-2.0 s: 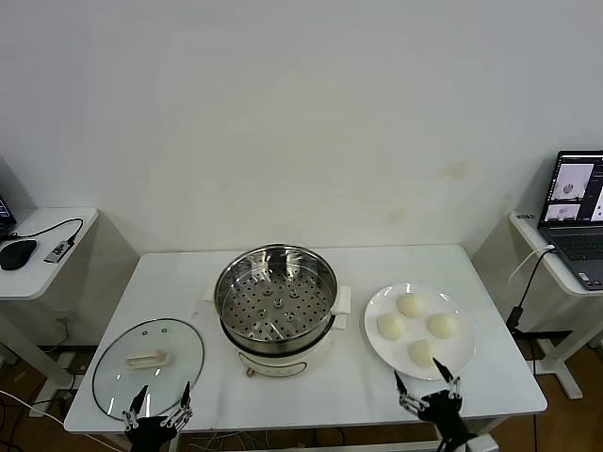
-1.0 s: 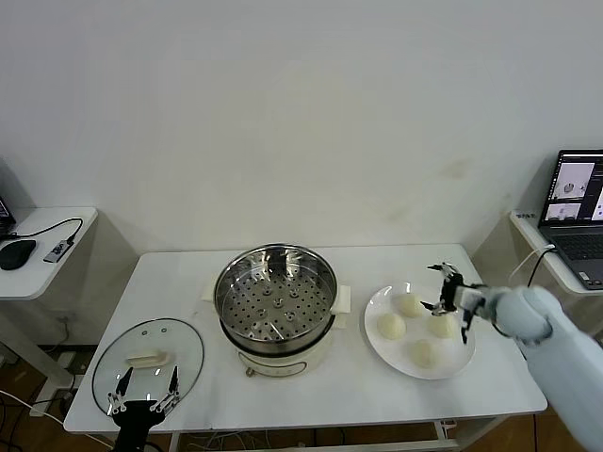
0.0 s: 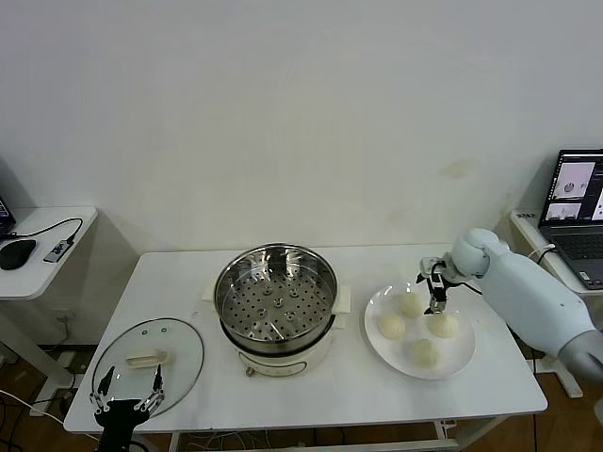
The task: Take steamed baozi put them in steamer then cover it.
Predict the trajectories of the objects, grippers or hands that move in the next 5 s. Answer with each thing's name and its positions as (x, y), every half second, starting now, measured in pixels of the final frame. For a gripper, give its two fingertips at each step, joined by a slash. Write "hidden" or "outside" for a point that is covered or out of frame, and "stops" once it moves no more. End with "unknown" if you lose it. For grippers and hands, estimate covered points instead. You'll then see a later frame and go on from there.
white baozi: (411, 305) (411, 305) (411, 305) (407, 287) (394, 263) (346, 232) (300, 251) (272, 267) (273, 273) stops
right gripper: (424, 314)/(416, 282) (417, 318)/(409, 289) (415, 317)/(409, 292) (410, 299)/(405, 274) (397, 276)/(393, 251) (352, 245)/(343, 219) (311, 262)/(290, 240) (286, 273)/(260, 257) (290, 277)/(259, 260) (307, 272)/(262, 251) (328, 266)/(295, 239)

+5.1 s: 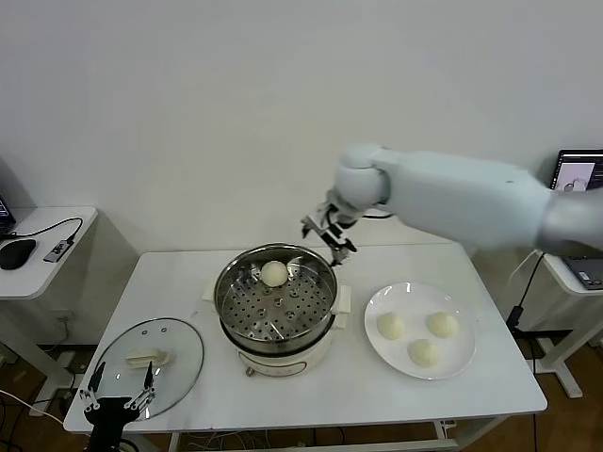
white baozi: (391, 326) (391, 326) (391, 326) (391, 326) (391, 326) (391, 326) (390, 312) (374, 265) (316, 260) (263, 274) (249, 290)
left gripper: (105, 362)/(151, 360) (103, 362)/(150, 361) (97, 361)/(144, 359) (95, 360)/(143, 358) (93, 362)/(141, 359) (92, 362)/(141, 359) (92, 358)/(141, 356) (97, 351)/(144, 350) stops
right gripper: (332, 266)/(302, 236) (397, 292)/(379, 257) (410, 318)/(395, 284) (405, 333)/(394, 300) (398, 341)/(388, 310) (396, 337)/(390, 312) (394, 322)/(390, 299) (377, 276)/(374, 252) (323, 271)/(319, 246) (271, 287)/(266, 260) (257, 304)/(250, 274)

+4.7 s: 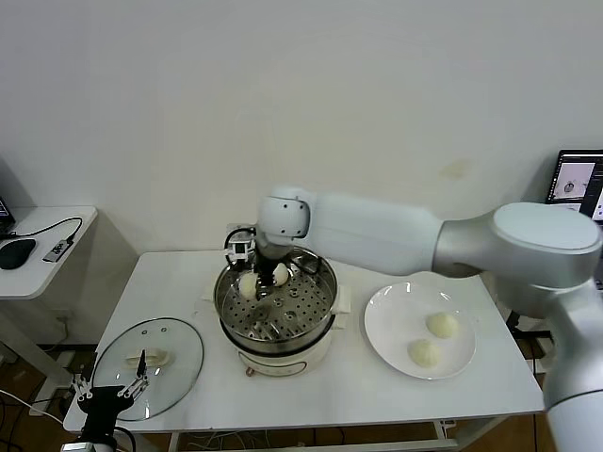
white baozi: (424, 353) (424, 353) (424, 353) (424, 353) (424, 353) (424, 353) (424, 353) (424, 347) (423, 331) (422, 315) (367, 301)
right gripper: (258, 299)/(253, 272) (256, 308)/(248, 276) (268, 307)/(258, 271) (322, 296)/(308, 260) (396, 314)/(380, 277) (411, 334)/(396, 299) (425, 355)/(412, 320) (433, 361)/(422, 328) (429, 344)/(420, 315) (426, 327)/(419, 301) (375, 311)/(361, 288)

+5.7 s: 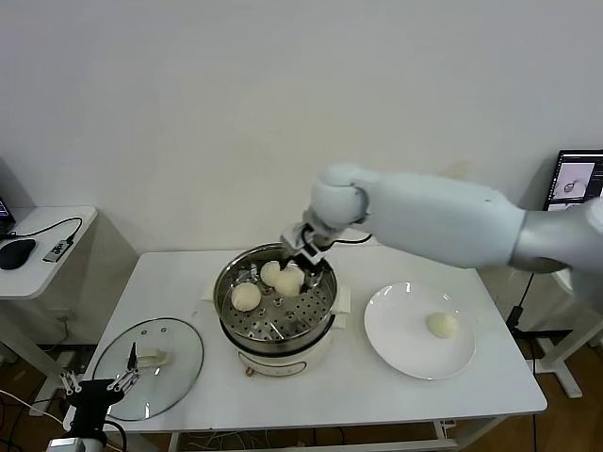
white baozi: (289, 282) (274, 306) (273, 321) stops
white baozi: (442, 325) (442, 325) (442, 325) (442, 325) (442, 325) (442, 325) (442, 325) (442, 325) (442, 325) (443, 321) (423, 289)
right gripper: (303, 290)/(280, 268) (290, 310)/(262, 293) (296, 320)/(254, 305) (326, 314)/(290, 292) (361, 304)/(335, 274) (406, 306)/(390, 271) (440, 324)/(428, 290) (448, 333)/(438, 303) (446, 336)/(439, 310) (447, 333)/(440, 309) (427, 301)/(422, 276)

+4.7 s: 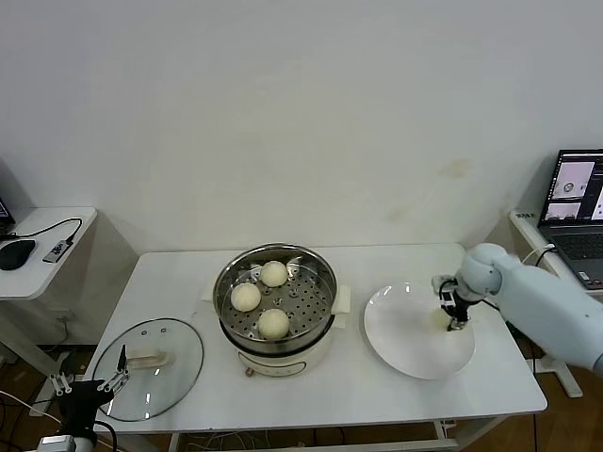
white baozi: (444, 318) (410, 269) (344, 260) (304, 278) (302, 291) (305, 296) stops
left gripper: (73, 347)/(124, 344) (79, 341)/(129, 338) (82, 338)/(131, 334) (78, 338)/(128, 334) (76, 337)/(126, 333) (77, 338)/(127, 334) (74, 341)/(124, 336) (69, 347)/(120, 342) (64, 352)/(116, 348) (65, 359)/(115, 357) (93, 359)/(123, 374)
right gripper: (448, 330)/(441, 306) (414, 282)/(409, 256) (349, 272)/(344, 245) (313, 290)/(306, 264) (311, 303)/(305, 277) (315, 312)/(305, 278) (315, 299)/(305, 268) (338, 295)/(344, 268) (361, 291)/(383, 268) (394, 297)/(431, 279) (456, 337)/(500, 330)

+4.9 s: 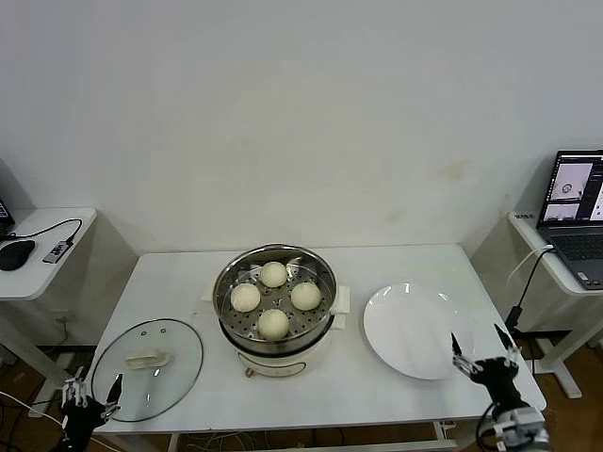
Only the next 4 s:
glass lid with cream handle: (148, 369) (148, 369) (148, 368) (147, 367) (145, 366) (133, 361) (109, 333) (152, 300) (216, 283)
left gripper: (82, 366)/(122, 374) (118, 343)/(133, 366) (129, 335)/(138, 356) (134, 331)/(140, 347) (137, 329)/(140, 339) (125, 324)/(126, 333) (97, 294)/(100, 302) (141, 257)/(143, 266) (208, 241)/(210, 249)
right gripper: (451, 331)/(495, 324) (466, 349)/(512, 344) (470, 355)/(516, 351) (469, 358)/(515, 354) (467, 360)/(513, 357) (458, 359)/(504, 354) (451, 358)/(496, 352) (441, 358)/(485, 351) (433, 359)/(476, 351)

